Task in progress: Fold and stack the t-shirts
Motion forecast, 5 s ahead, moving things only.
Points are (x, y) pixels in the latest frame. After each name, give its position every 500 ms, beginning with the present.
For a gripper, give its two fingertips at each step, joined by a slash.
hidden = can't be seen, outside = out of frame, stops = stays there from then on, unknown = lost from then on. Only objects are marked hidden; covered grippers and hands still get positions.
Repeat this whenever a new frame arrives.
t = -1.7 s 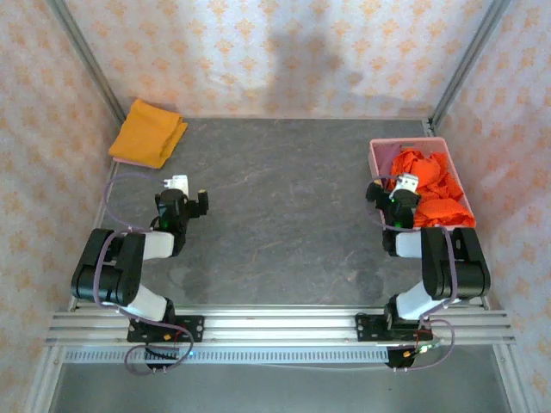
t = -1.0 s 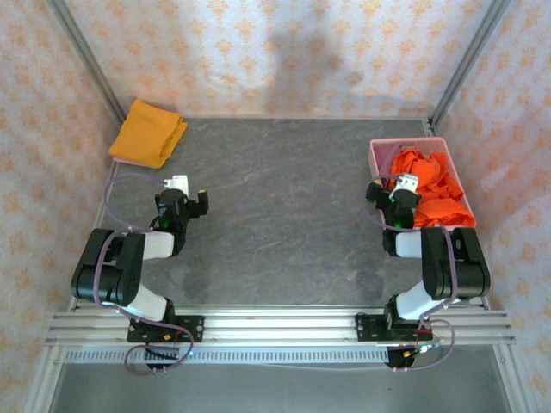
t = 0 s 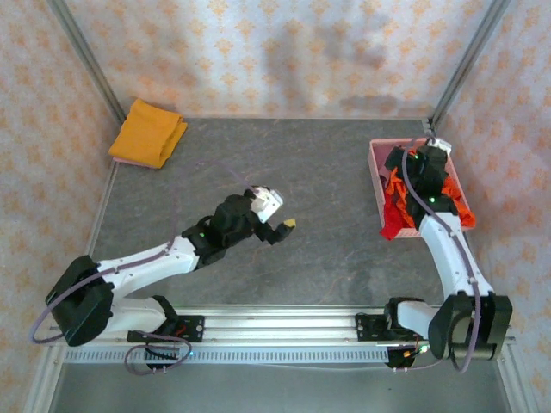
orange t-shirt: (427, 189) (423, 185) (419, 182) (397, 148) (321, 141) (285, 157) (268, 173) (270, 173) (272, 173) (278, 173) (283, 172)
robot's left gripper: (271, 194)/(292, 220) (298, 205)/(315, 234) (300, 204)/(318, 233) (304, 200)/(322, 227) (265, 195)/(289, 217) (227, 202)/(255, 213) (211, 210)/(239, 204) (189, 221)/(216, 210) (187, 224)/(215, 214) (198, 225)/(226, 218) (246, 206)/(272, 210)
robot's right gripper: (394, 159)/(427, 166) (409, 185)/(422, 191) (427, 158)/(427, 158) (419, 108)/(419, 108) (322, 94)/(322, 94) (313, 129)/(340, 128) (270, 184)/(287, 172) (242, 183)/(251, 174) (251, 182)/(251, 182) (272, 145)/(273, 144) (287, 149)/(287, 149)

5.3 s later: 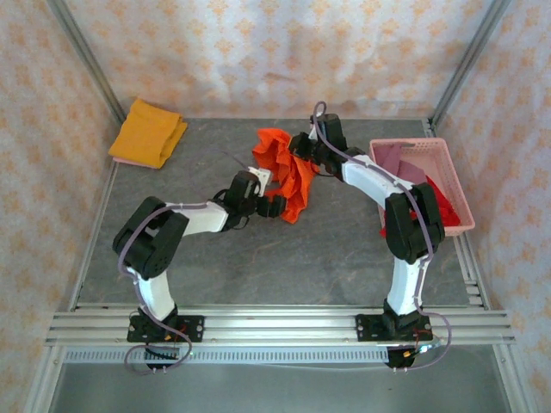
orange t-shirt: (285, 170) (275, 175) (271, 176) (269, 176) (271, 177) (258, 189) (257, 191) (257, 193) (262, 190) (269, 183) (258, 188)
robot's left gripper: (263, 193)/(285, 201) (269, 197)/(270, 197) (260, 197)/(260, 197) (261, 198)/(261, 198) (238, 191)/(238, 191) (217, 209)/(218, 209) (215, 213)/(216, 213) (214, 216)/(215, 215) (210, 215)/(211, 214) (174, 178)/(175, 177) (168, 139)/(169, 138)
robot's right gripper: (288, 147)/(289, 148) (301, 148)/(313, 149) (266, 184)/(279, 173) (270, 185)/(270, 184) (316, 172)/(316, 172) (302, 202)/(322, 197) (247, 193)/(260, 178) (260, 194)/(264, 190) (322, 171)/(323, 171) (371, 150)/(371, 150) (371, 109)/(371, 109)

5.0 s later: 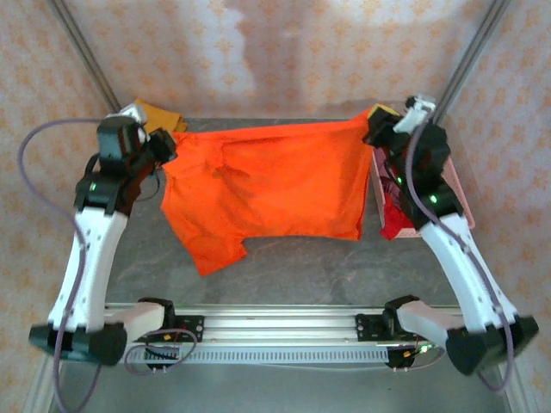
orange t-shirt: (258, 188) (245, 127) (250, 133) (256, 178) (258, 183) stops
robot's left gripper: (168, 139)/(169, 139) (159, 78)/(160, 78) (168, 149)/(169, 149) (192, 214)/(194, 212) (168, 216)/(189, 200) (188, 237)/(201, 223) (189, 239)/(197, 229) (196, 241)/(202, 233) (200, 235)/(200, 235) stops
robot's right gripper: (371, 110)/(371, 110) (354, 69)/(354, 69) (362, 134)/(362, 134) (343, 197)/(344, 197) (341, 184)/(356, 186) (340, 189)/(354, 191) (338, 191)/(353, 193) (340, 192)/(355, 193) (341, 192)/(356, 194) (336, 205)/(348, 208) (339, 198)/(340, 198)

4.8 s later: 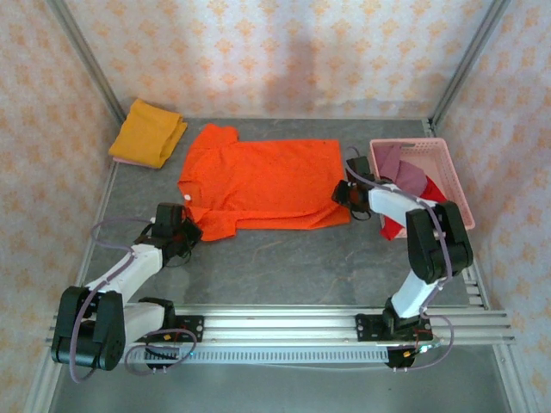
orange t-shirt: (258, 183) (258, 188) (258, 193) (258, 204) (258, 206) (259, 202) (260, 194) stops
robot's left gripper: (198, 233)/(199, 233) (195, 234)/(196, 234) (187, 258)/(187, 258) (181, 277)/(188, 270) (177, 239)/(202, 221) (197, 211)/(217, 200) (200, 192)/(221, 180) (184, 190)/(210, 174) (183, 256)/(196, 240) (187, 271)/(193, 262) (189, 259)/(195, 250)
robot's right gripper: (335, 199)/(345, 201) (345, 199)/(345, 199) (349, 232)/(349, 232) (341, 244)/(354, 247) (330, 211)/(346, 213) (323, 200)/(331, 201) (325, 190)/(334, 191) (317, 208)/(344, 205) (314, 224)/(340, 215) (314, 228)/(339, 218) (314, 229)/(339, 220)

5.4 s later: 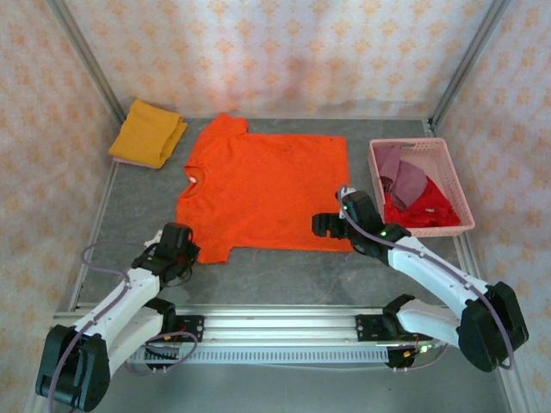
orange t-shirt: (260, 191) (260, 191) (260, 191) (260, 191) (260, 190) (261, 187) (261, 183) (262, 178) stops
robot's left gripper: (192, 252)/(192, 252) (191, 250)/(191, 250) (191, 251)/(191, 251) (191, 250)/(191, 250) (185, 242)/(185, 242) (194, 219)/(194, 219) (197, 206)/(197, 206) (198, 190)/(198, 190) (201, 183)/(201, 183) (202, 172)/(203, 172) (206, 165)/(206, 165)
robot's right gripper: (315, 228)/(339, 220) (339, 228)/(361, 231) (344, 246)/(356, 251) (350, 251)/(350, 251) (351, 244)/(351, 244) (345, 222)/(345, 222) (349, 213)/(349, 213) (346, 203)/(346, 203) (345, 196)/(345, 196) (348, 196)/(348, 196) (350, 195)/(350, 195)

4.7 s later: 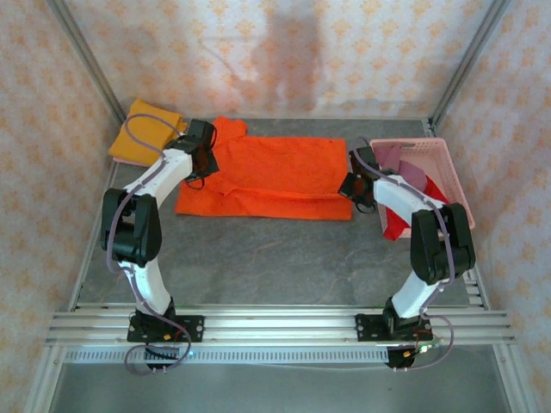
orange t-shirt: (263, 175) (263, 174) (263, 172) (263, 171) (263, 171) (263, 171) (264, 177) (265, 193) stops
robot's left gripper: (203, 170)/(203, 170) (206, 164)/(206, 164) (201, 165)/(201, 165) (201, 168)/(201, 168) (186, 172)/(213, 163) (200, 185)/(211, 179) (199, 194)/(210, 187) (192, 213)/(209, 202) (192, 206)/(205, 198) (212, 204)/(223, 192) (216, 190)/(226, 179)
robot's right gripper: (349, 195)/(349, 195) (352, 193)/(352, 193) (347, 186)/(347, 186) (345, 186)/(345, 186) (337, 176)/(355, 180) (315, 191)/(324, 192) (320, 201)/(328, 202) (330, 218)/(339, 219) (322, 209)/(335, 209) stops

